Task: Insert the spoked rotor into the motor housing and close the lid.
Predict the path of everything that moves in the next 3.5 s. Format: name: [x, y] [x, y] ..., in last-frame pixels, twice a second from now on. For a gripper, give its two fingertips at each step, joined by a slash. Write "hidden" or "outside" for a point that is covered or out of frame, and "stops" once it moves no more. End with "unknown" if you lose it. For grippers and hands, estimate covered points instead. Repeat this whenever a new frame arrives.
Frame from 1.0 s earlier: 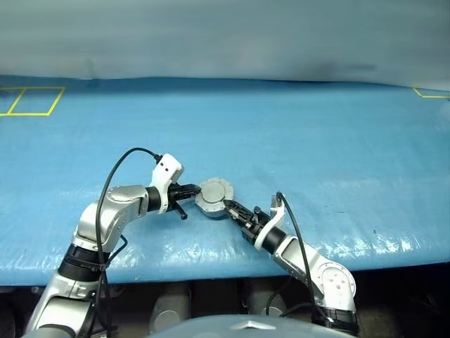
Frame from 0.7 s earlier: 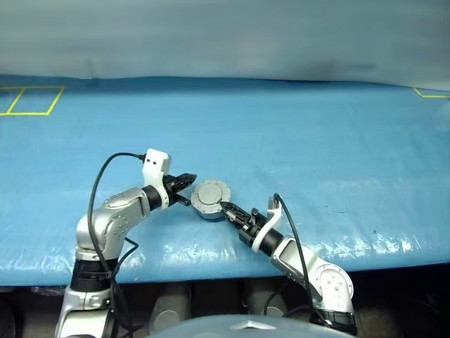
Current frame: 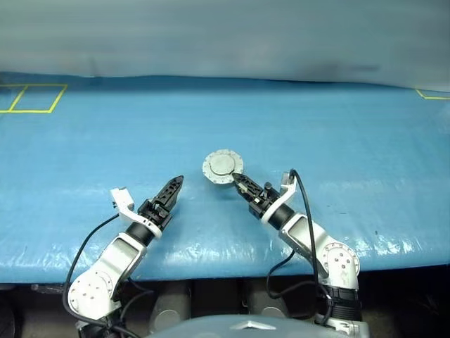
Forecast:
round silver motor housing with lid: [223, 168] [207, 167] [193, 182] [196, 180] [188, 168] [177, 147] [168, 134] [162, 135]
left gripper: [184, 175]/[180, 185] [195, 171]/[195, 188] [198, 168]/[195, 189] [198, 170]/[195, 186] [190, 160]/[189, 174] [181, 138]/[179, 150] [173, 123]/[171, 136] [166, 121]/[165, 137]
right gripper: [232, 173]/[233, 181] [217, 173]/[219, 180] [205, 186]/[207, 194] [206, 185]/[209, 194] [207, 197]/[224, 192] [225, 200]/[249, 186] [226, 202]/[252, 188] [222, 204]/[247, 190]

